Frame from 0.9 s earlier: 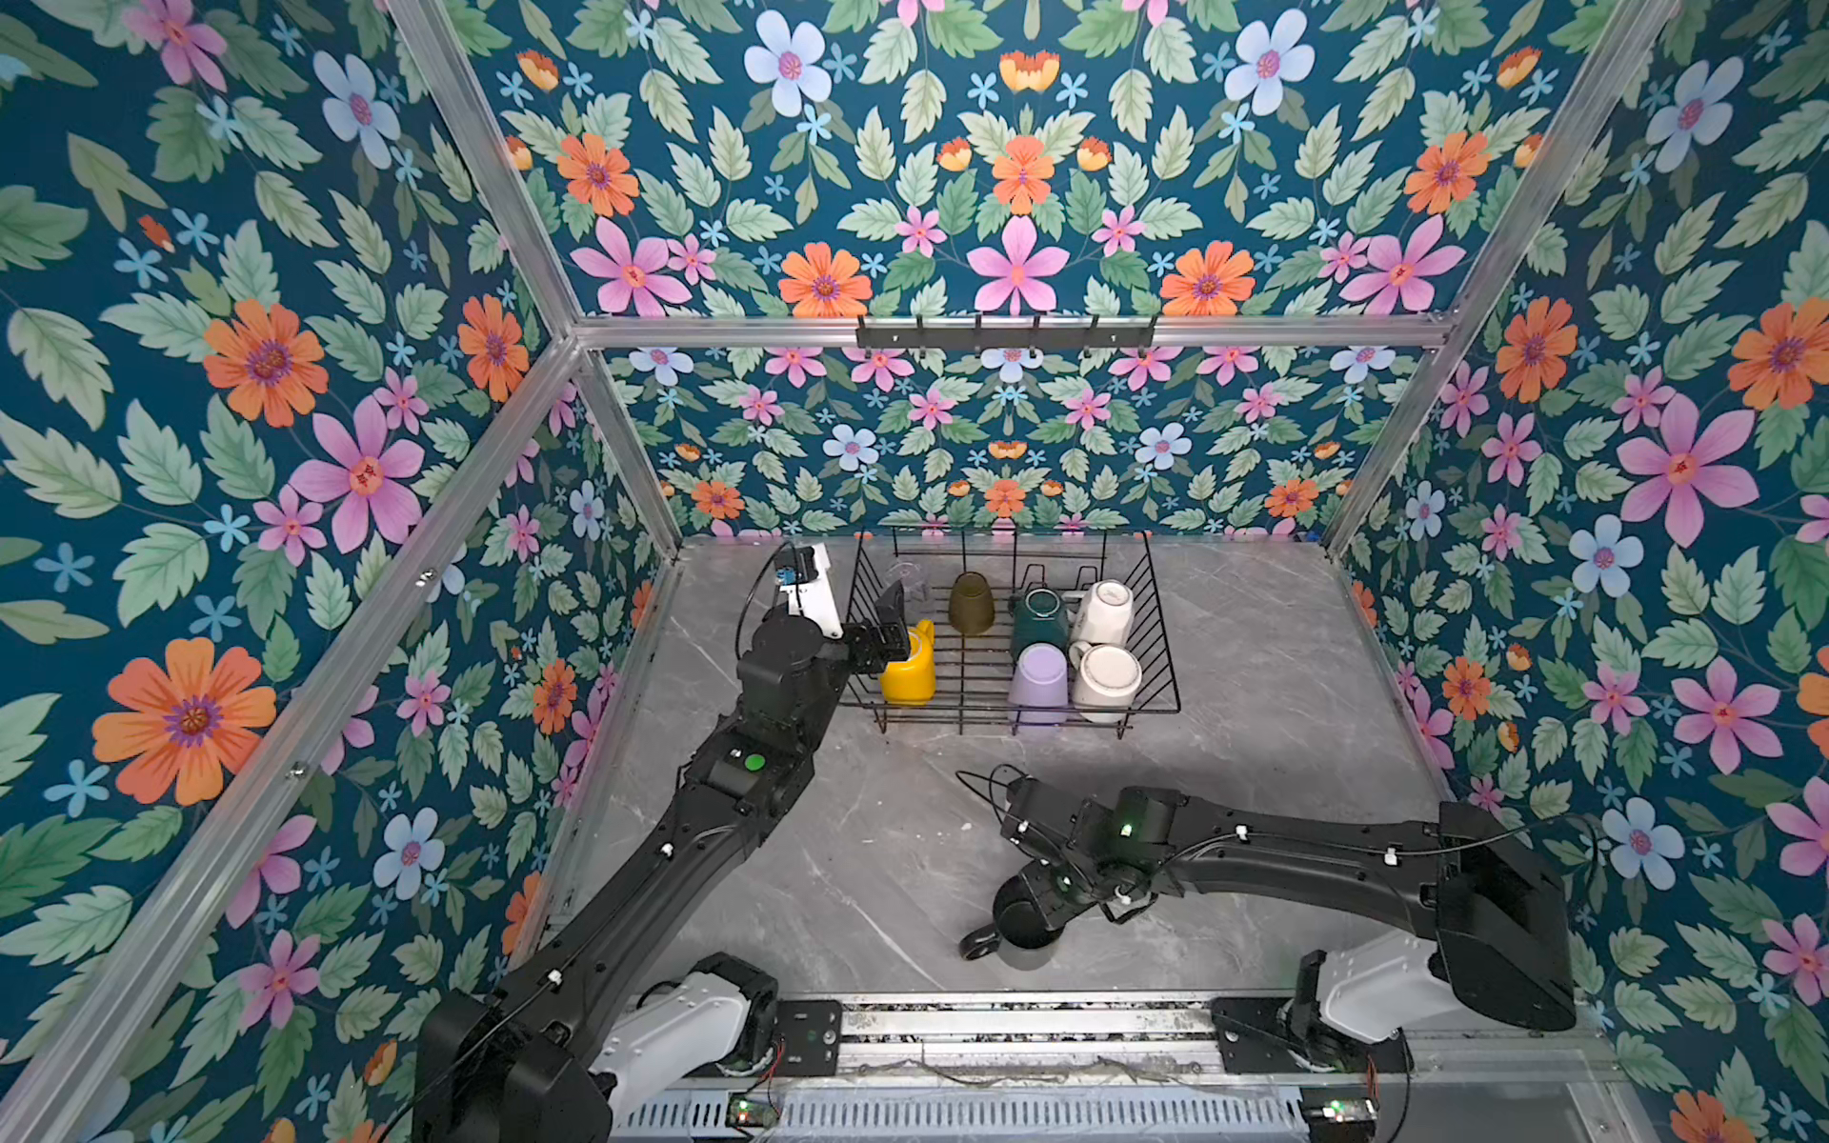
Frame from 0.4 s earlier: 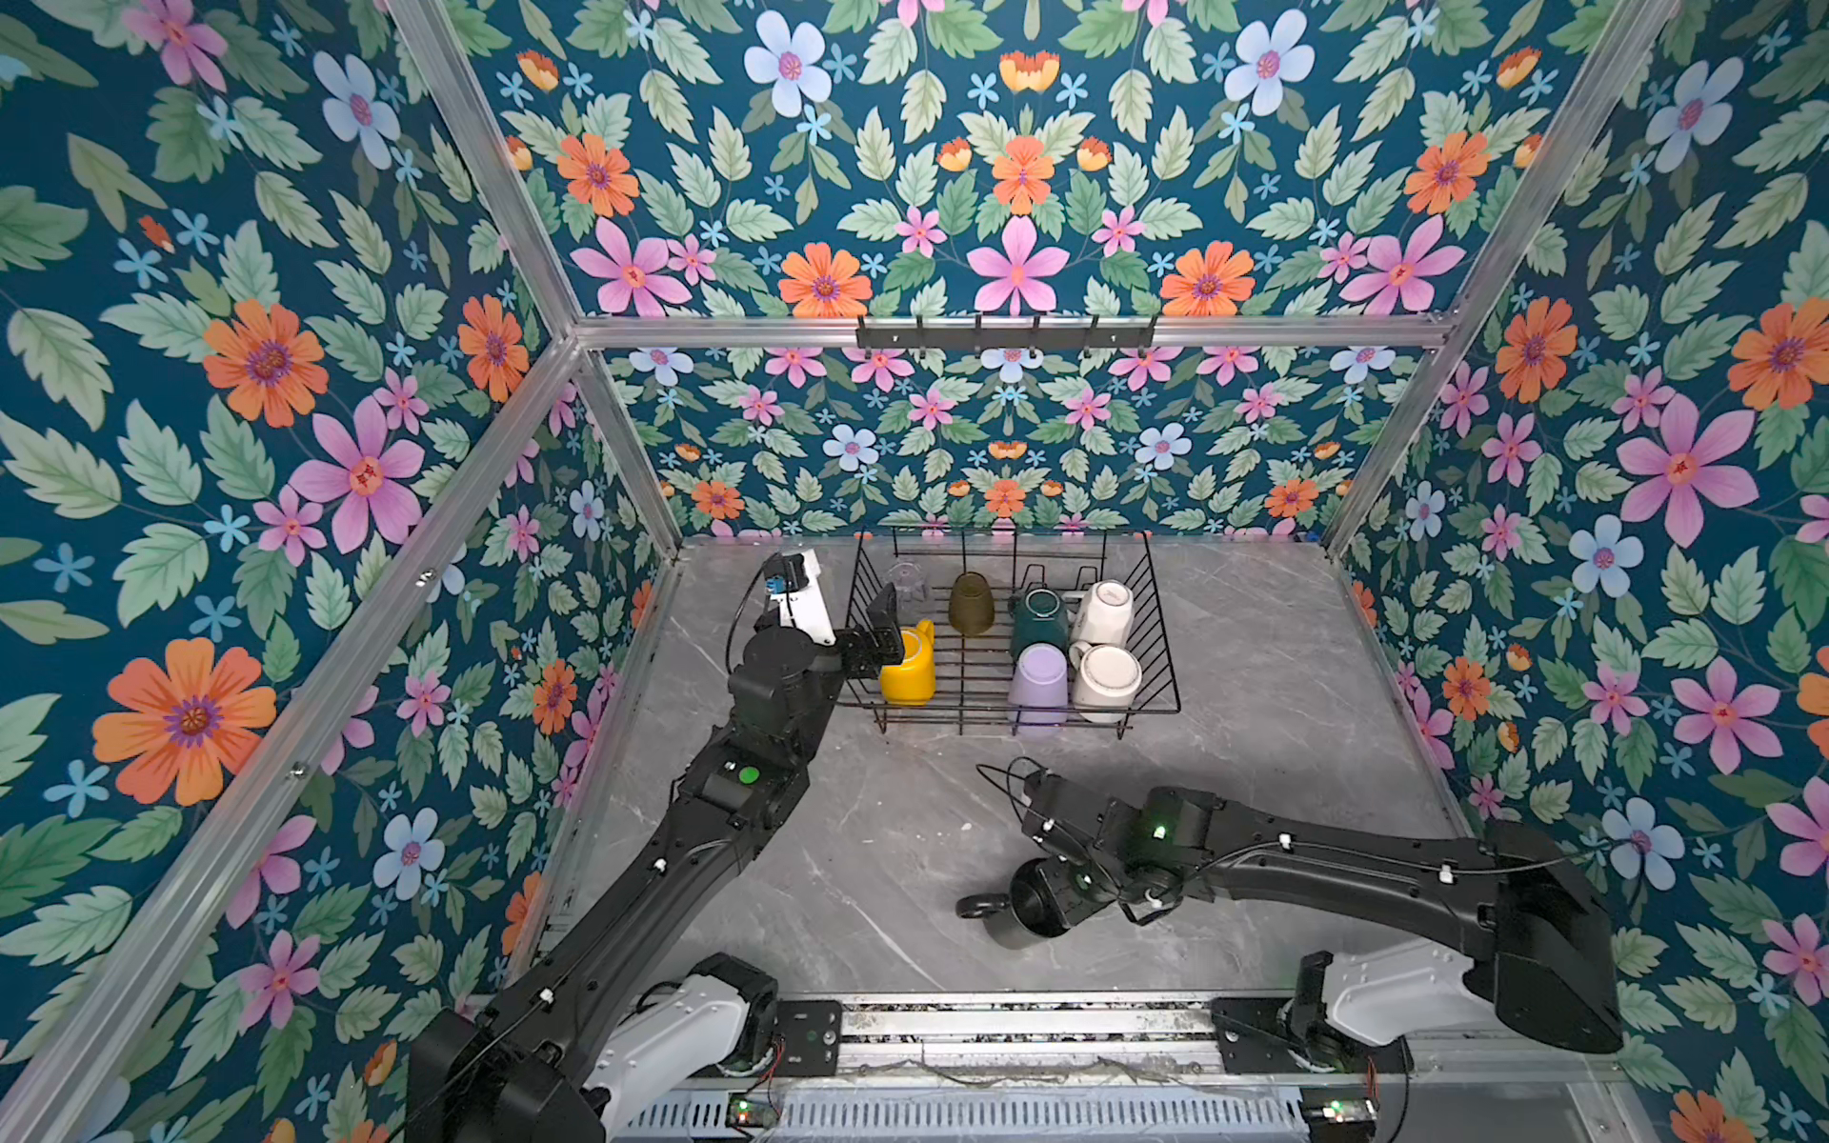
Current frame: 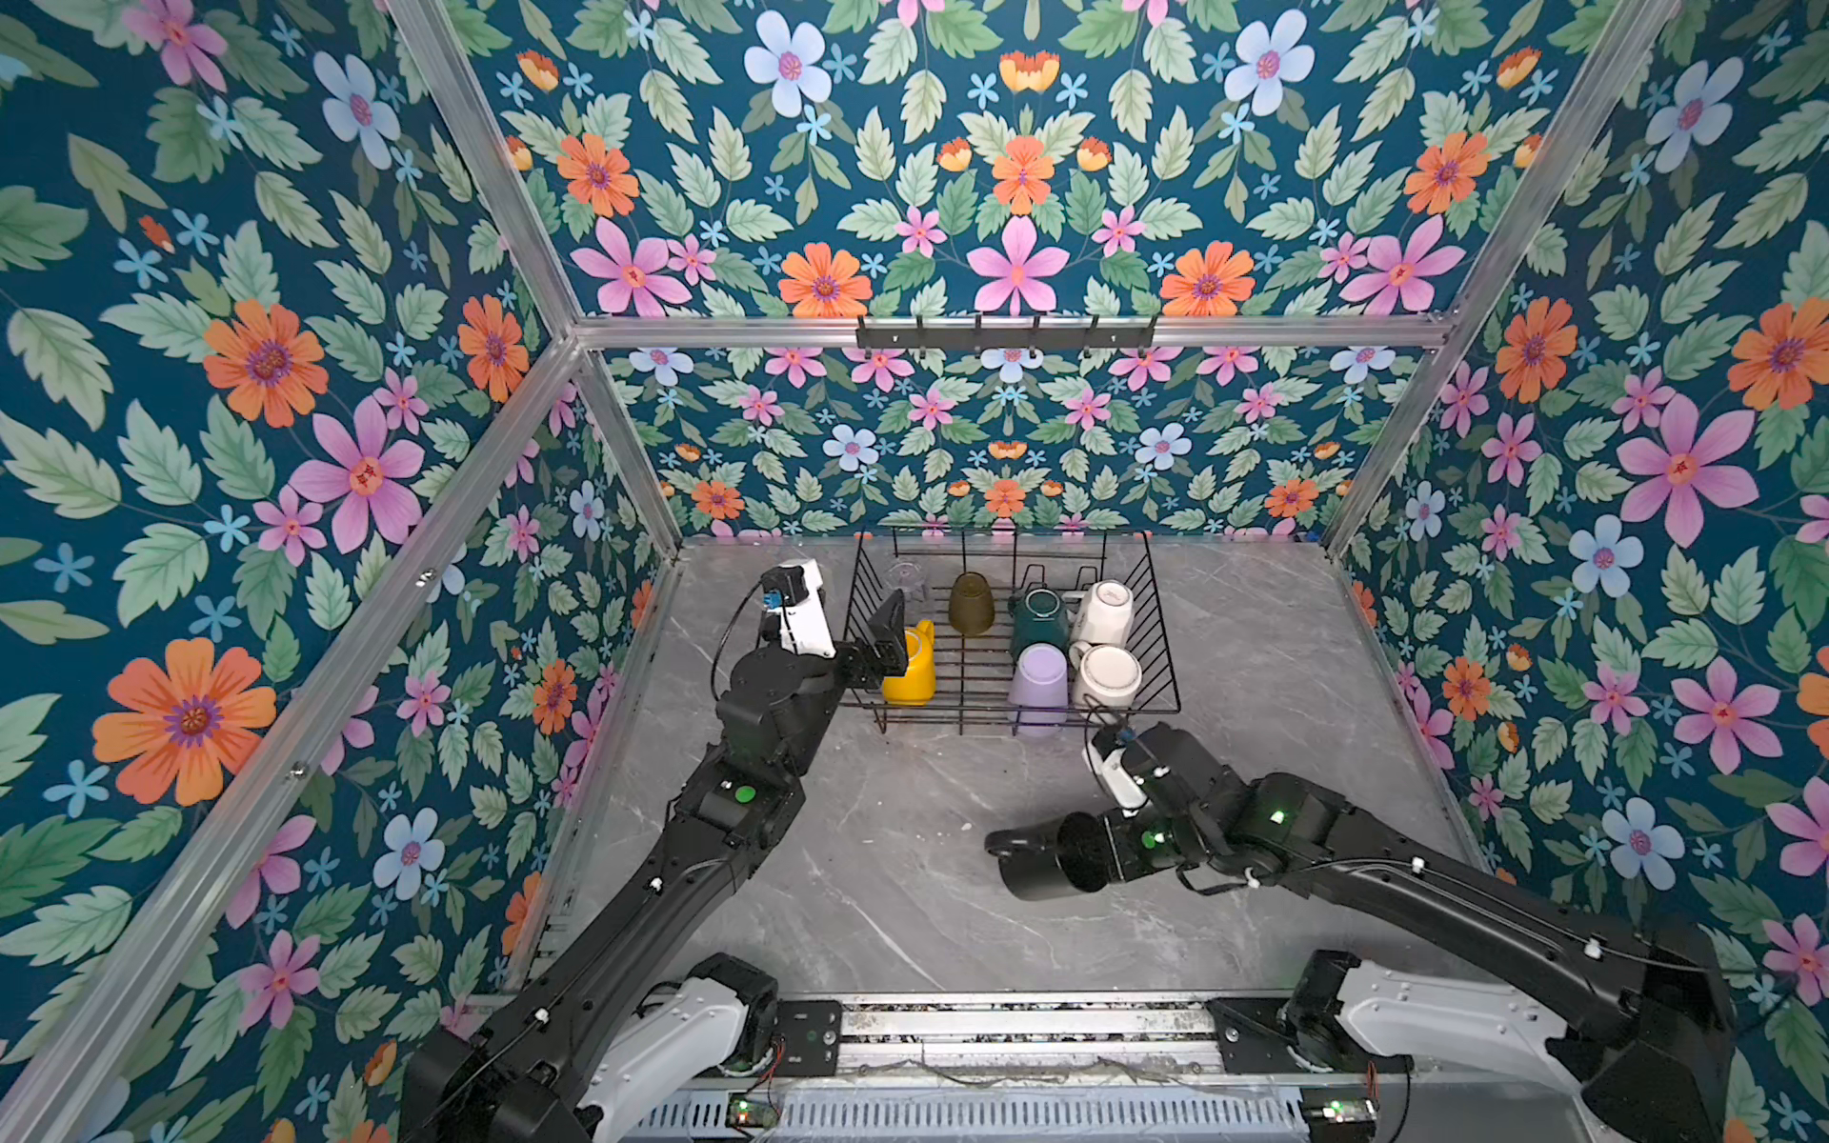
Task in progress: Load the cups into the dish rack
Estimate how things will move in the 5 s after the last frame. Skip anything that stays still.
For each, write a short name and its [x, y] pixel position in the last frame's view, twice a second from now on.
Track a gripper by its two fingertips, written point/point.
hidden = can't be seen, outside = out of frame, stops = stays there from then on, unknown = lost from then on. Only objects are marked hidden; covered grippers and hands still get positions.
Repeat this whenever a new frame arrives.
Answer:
black mug: [1049, 854] [1061, 780] [1073, 705] [1058, 686] [1030, 685] [1000, 683] [989, 682] [982, 680] [980, 677] [982, 673] [986, 648]
robot's left gripper: [825, 594]/[900, 595] [936, 609]/[984, 664] [977, 639]/[1003, 706] [988, 647]/[1007, 715] [993, 651]/[1008, 721] [996, 652]/[1008, 722] [997, 655]/[1008, 723] [999, 658]/[1007, 715] [997, 653]/[1008, 709] [992, 651]/[1007, 705] [978, 611]/[1013, 644]
robot's right gripper: [1081, 850]/[1086, 849] [1101, 755]/[1103, 757] [1098, 691]/[1099, 692] [1063, 696]/[1063, 697] [1037, 693]/[1037, 694] [1006, 690]/[1006, 691] [991, 688]/[991, 690] [989, 690]/[989, 691] [996, 690]/[997, 695] [1050, 685]/[1060, 693] [1113, 708]/[1154, 711]

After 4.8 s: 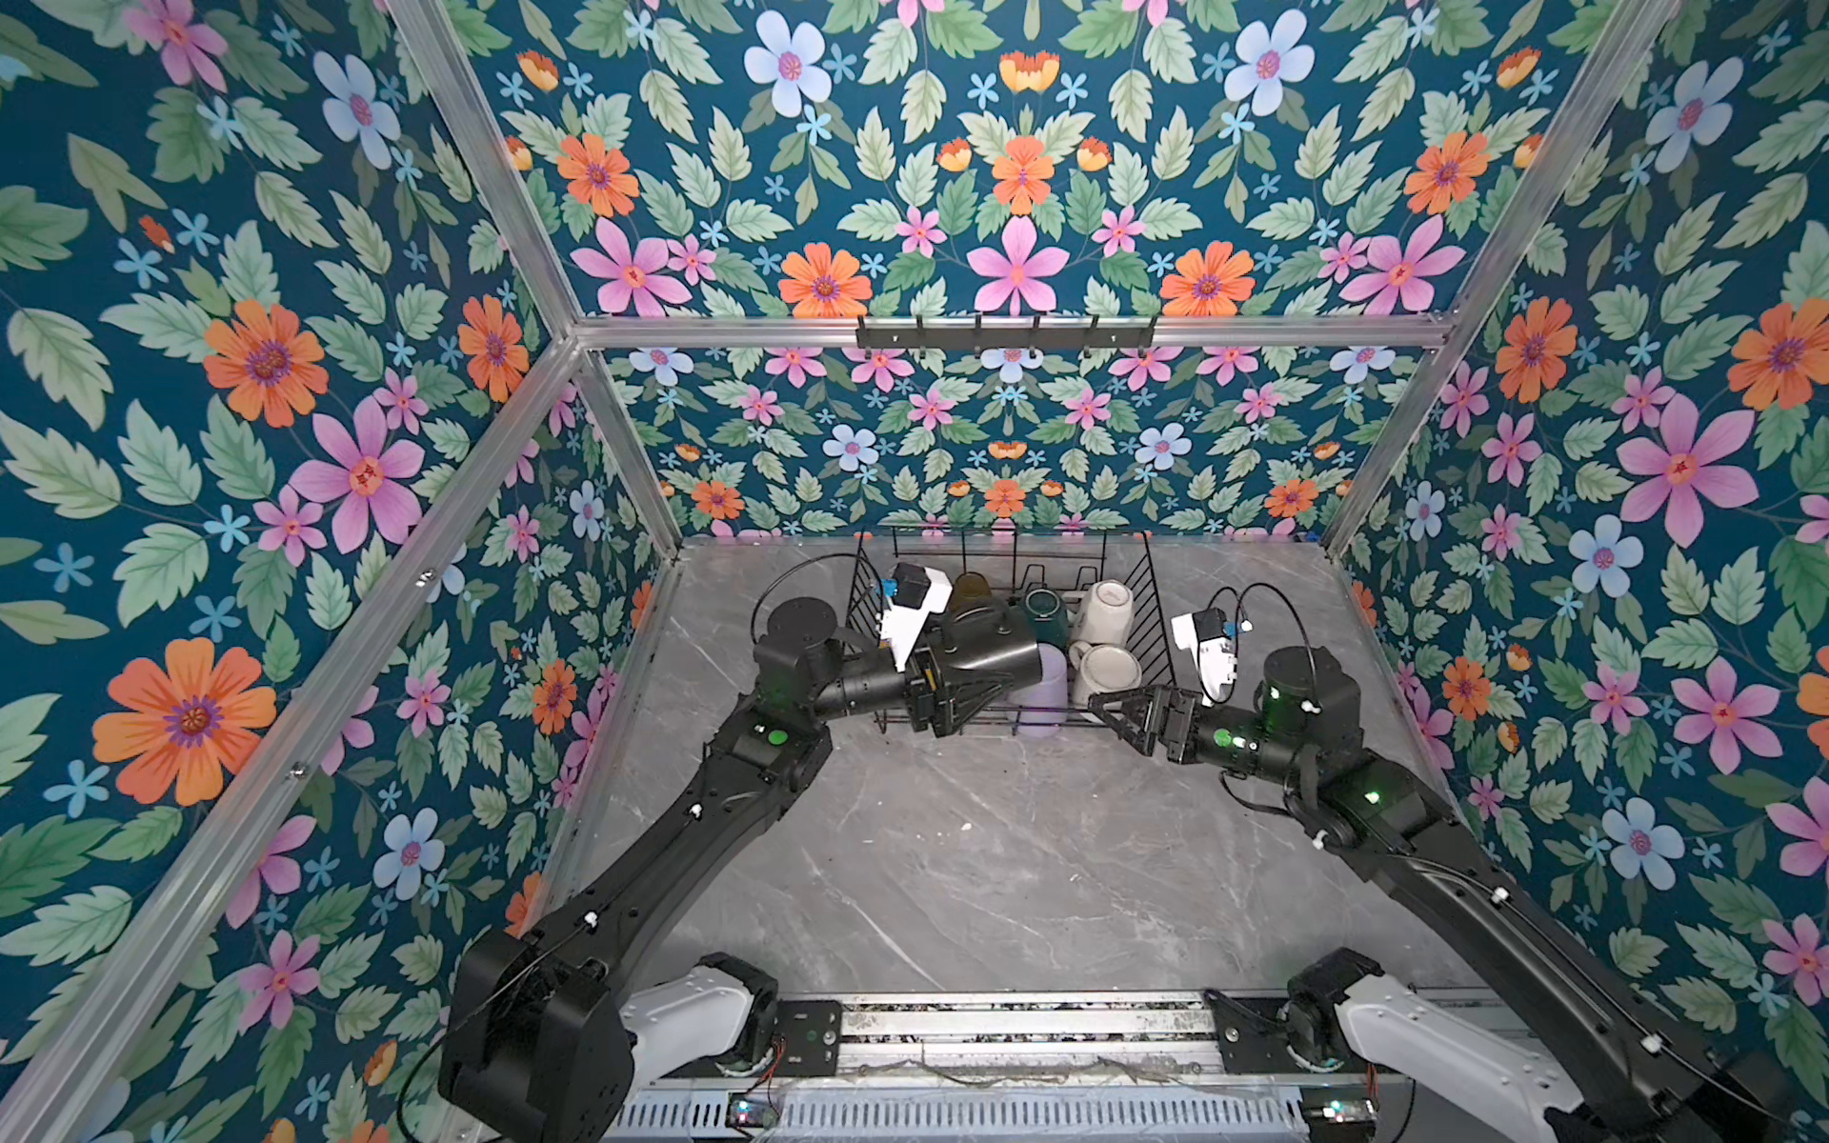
robot's left gripper: [988, 630]/[1012, 675] [961, 602]/[1006, 621] [947, 622]/[999, 636] [947, 643]/[998, 660] [947, 654]/[996, 672] [944, 662]/[994, 679] [944, 658]/[995, 676] [942, 641]/[996, 659] [872, 606]/[943, 620] [721, 705]/[800, 691] [676, 752]/[749, 723]
robot's right gripper: [1090, 702]/[1119, 706] [1124, 711]/[1171, 713] [1125, 717]/[1174, 720] [1125, 718]/[1175, 721] [1124, 720]/[1174, 722] [1123, 720]/[1174, 722] [1124, 720]/[1174, 722] [1124, 717]/[1175, 719] [1124, 712]/[1182, 709] [1209, 707]/[1279, 722] [1222, 712]/[1293, 722]

